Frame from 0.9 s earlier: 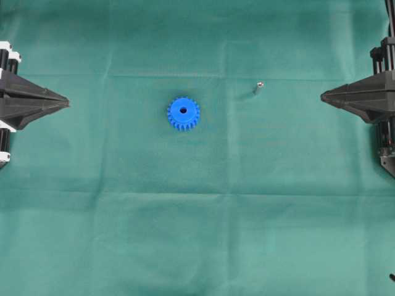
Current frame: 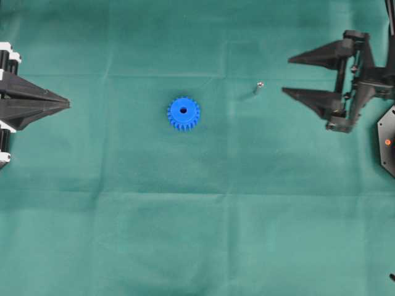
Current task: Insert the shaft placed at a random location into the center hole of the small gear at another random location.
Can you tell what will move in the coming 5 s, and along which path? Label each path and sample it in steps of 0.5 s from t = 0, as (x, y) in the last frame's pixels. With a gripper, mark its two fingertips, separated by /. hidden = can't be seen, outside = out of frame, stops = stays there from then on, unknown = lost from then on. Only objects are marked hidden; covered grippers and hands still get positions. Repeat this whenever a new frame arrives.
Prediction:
small metal shaft: (259, 88) (259, 88) (258, 88) (258, 87) (258, 83) (260, 79) (245, 81) (209, 93) (194, 100) (186, 104) (182, 106)
robot's right gripper: (282, 100)/(289, 61) (262, 103)/(271, 72) (253, 103)/(263, 75) (257, 89)/(258, 85) (257, 86)/(258, 82) (260, 81)/(262, 76) (248, 80)/(249, 75) (206, 98)/(207, 93) (183, 109)/(184, 103) (181, 110)/(182, 105) (178, 112)/(179, 107)

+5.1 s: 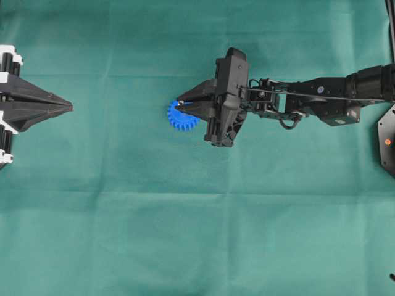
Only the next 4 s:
robot's right gripper: (178, 112)/(179, 107) (177, 110)/(177, 105) (177, 111)/(177, 106) (177, 114)/(178, 109) (179, 116)/(179, 111) (178, 117)/(179, 109) (175, 127)/(180, 96) (174, 123)/(179, 91) (194, 123)/(199, 91)

